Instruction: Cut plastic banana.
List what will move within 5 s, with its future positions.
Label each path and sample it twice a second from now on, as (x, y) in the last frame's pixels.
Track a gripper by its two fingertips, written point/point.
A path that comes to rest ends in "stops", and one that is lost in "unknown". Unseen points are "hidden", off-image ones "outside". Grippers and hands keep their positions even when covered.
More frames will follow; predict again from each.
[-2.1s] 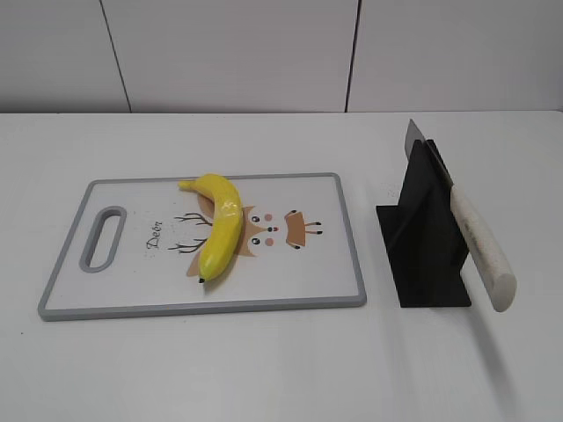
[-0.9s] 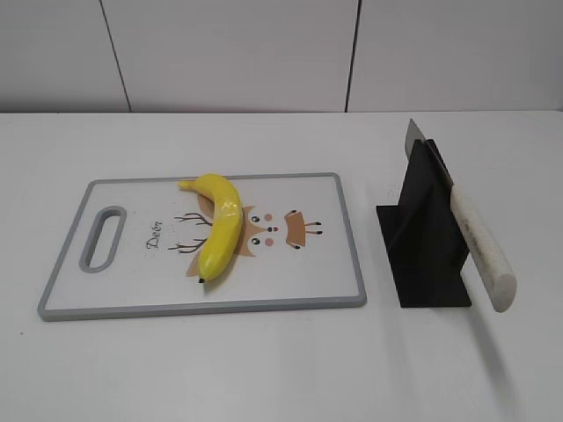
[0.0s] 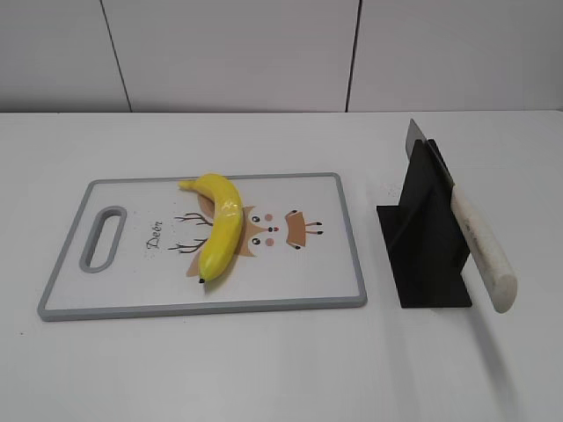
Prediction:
white-handled knife: (454, 207) (454, 207) (454, 207) (454, 207) (456, 207) (462, 188) (476, 108) (437, 65) (360, 53) (300, 81) (259, 120)
robot's left gripper: outside outside outside outside outside outside outside outside outside (53, 35)/(63, 88) (150, 95)/(148, 136)
robot's right gripper: outside (549, 215)/outside (460, 246)/(523, 235) (450, 269)/(495, 264) (458, 270)/(475, 270) (466, 255)/(484, 255) (492, 181)/(512, 183) (480, 90)/(496, 86) (409, 93)/(418, 85) (358, 124)/(359, 114) (328, 143)/(327, 133)

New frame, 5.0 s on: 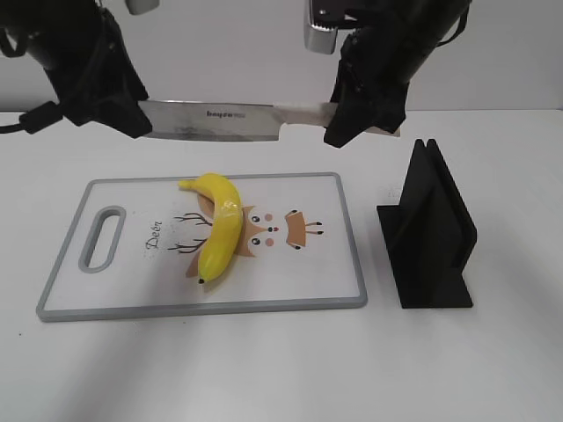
white-handled knife: (259, 120) (250, 128) (254, 164) (260, 190) (259, 166) (256, 130) (272, 94) (303, 57) (342, 46) (397, 89) (453, 132)
robot's left gripper: (150, 95)/(148, 136) (167, 127)/(167, 136) (178, 170)/(178, 171) (195, 212)/(195, 212) (171, 138)/(171, 138) (166, 121)/(166, 123) (169, 59)/(180, 107) (27, 7)/(77, 30) outside outside outside
robot's right gripper: (328, 143)/(327, 133) (317, 151)/(316, 141) (318, 173)/(316, 164) (322, 215)/(322, 206) (320, 145)/(320, 136) (319, 129)/(319, 119) (323, 128)/(324, 119) (334, 86)/(341, 80) (364, 73)/(378, 71) (455, 113)/(473, 112) (471, 182)/(488, 182)

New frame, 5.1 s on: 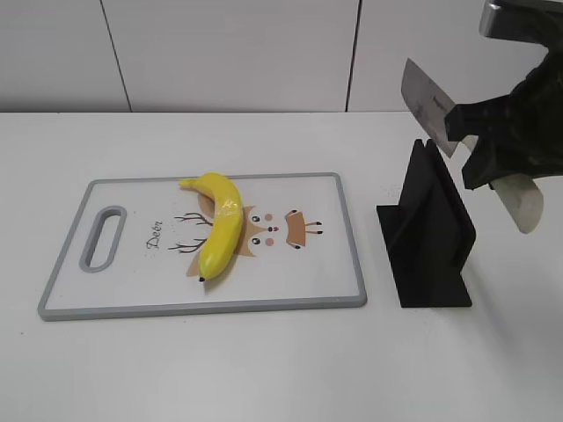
white-handled knife: (466, 142) (470, 144) (470, 149) (467, 170) (463, 198) (457, 210) (457, 215) stops
robot's right gripper: (469, 182)/(487, 183) (470, 182)/(487, 184) (474, 183)/(492, 183) (467, 200)/(485, 201) (471, 233)/(489, 234) (449, 234)/(490, 238) (441, 212)/(507, 215) outside outside outside outside

